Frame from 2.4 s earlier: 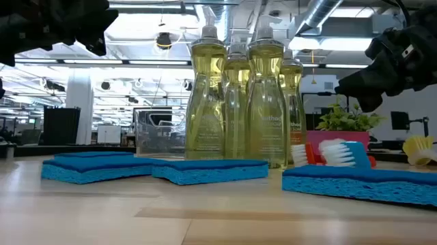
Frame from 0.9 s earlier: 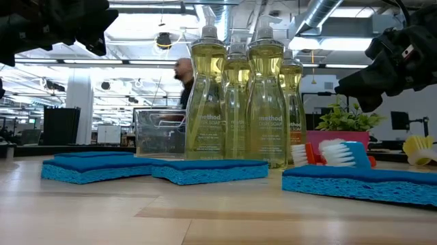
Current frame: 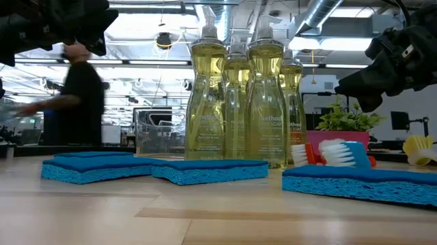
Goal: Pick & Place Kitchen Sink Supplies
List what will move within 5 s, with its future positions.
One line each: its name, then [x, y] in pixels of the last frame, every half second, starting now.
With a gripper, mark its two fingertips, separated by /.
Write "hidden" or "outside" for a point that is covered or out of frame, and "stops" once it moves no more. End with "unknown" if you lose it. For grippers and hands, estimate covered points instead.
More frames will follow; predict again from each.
left gripper: [118, 12]/[116, 14] [118, 10]/[116, 13] [113, 0]/[111, 0] [112, 0]/[110, 0] [126, 1]/[124, 1] [137, 4]/[135, 6] [148, 7]/[147, 10] [157, 18]/[157, 23] [155, 38]/[157, 45] [157, 36]/[159, 42] [162, 48]/[163, 53]
right gripper: [339, 82]/[335, 90] [339, 82]/[335, 90] [338, 80]/[334, 87] [338, 79]/[334, 87] [336, 73]/[332, 80] [331, 47]/[328, 54] [327, 22]/[324, 28] [320, 3]/[317, 10] [312, 40]/[311, 47] [318, 73]/[319, 79] [311, 61]/[311, 66]

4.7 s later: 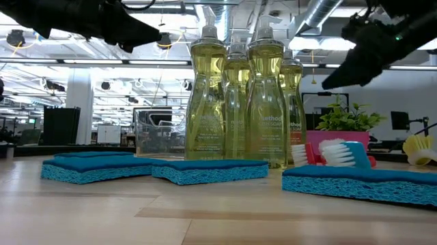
left gripper: [160, 32]/[161, 38] [163, 53]/[164, 57] [164, 47]/[166, 52] [165, 43]/[167, 48] stops
right gripper: [322, 83]/[324, 88] [307, 52]/[306, 57] [306, 42]/[301, 48] [301, 30]/[296, 35] [300, 31]/[296, 36] [292, 39]/[294, 47] [285, 45]/[290, 53] [281, 43]/[286, 56] [273, 37]/[280, 52] [274, 38]/[280, 51] [275, 40]/[278, 48]

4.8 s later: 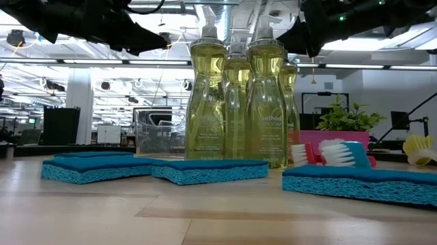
yellow dish soap bottle: [284, 108] [286, 106] [288, 97] [290, 68] [291, 38] [282, 33] [254, 53] [234, 76] hidden hidden hidden
right gripper: [274, 39]/[279, 49] [275, 40]/[277, 46] [272, 33]/[274, 38] [272, 7]/[275, 13] outside outside [234, 12]/[238, 14] [223, 32]/[226, 34] [215, 52]/[219, 54] [214, 61]/[219, 63] [214, 67]/[220, 68]

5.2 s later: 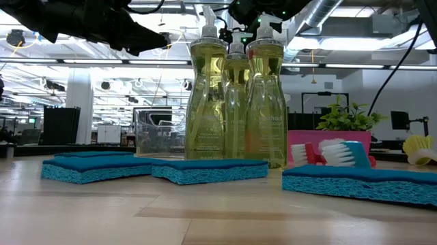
right gripper: [214, 69]/[220, 71] [213, 69]/[224, 71] [212, 67]/[227, 70] [216, 54]/[231, 57] [239, 13]/[246, 15] outside [298, 18]/[297, 26] [290, 32]/[288, 41] [274, 31]/[275, 39] [265, 25]/[269, 36] [259, 20]/[267, 34]

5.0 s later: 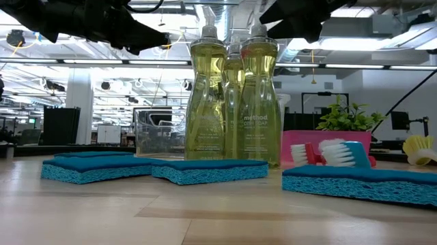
yellow dish soap bottle: [259, 98] [259, 98] [259, 98] [257, 94] [255, 90] [258, 72] [263, 46] [268, 19] [273, 21] [274, 24] [268, 34]
right gripper: [259, 20]/[267, 34] [243, 32]/[258, 38] [239, 25]/[250, 35] [238, 22]/[246, 31] [237, 18]/[242, 26] outside outside outside outside outside outside

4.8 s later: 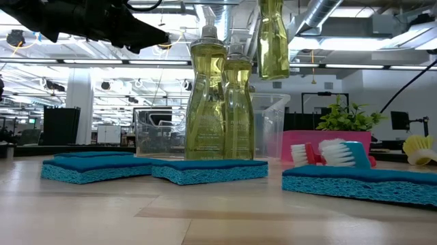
yellow dish soap bottle: [272, 27] [264, 43] [261, 55] [255, 69] [259, 75] [261, 80] [264, 94] [264, 112] stops
right gripper: outside outside [242, 10]/[249, 12] [232, 29]/[238, 31] [240, 31]/[247, 33] [244, 40]/[250, 42] [247, 53]/[252, 55] [251, 70]/[255, 71] [251, 71]/[266, 67] [249, 53]/[265, 52] [248, 26]/[260, 31]

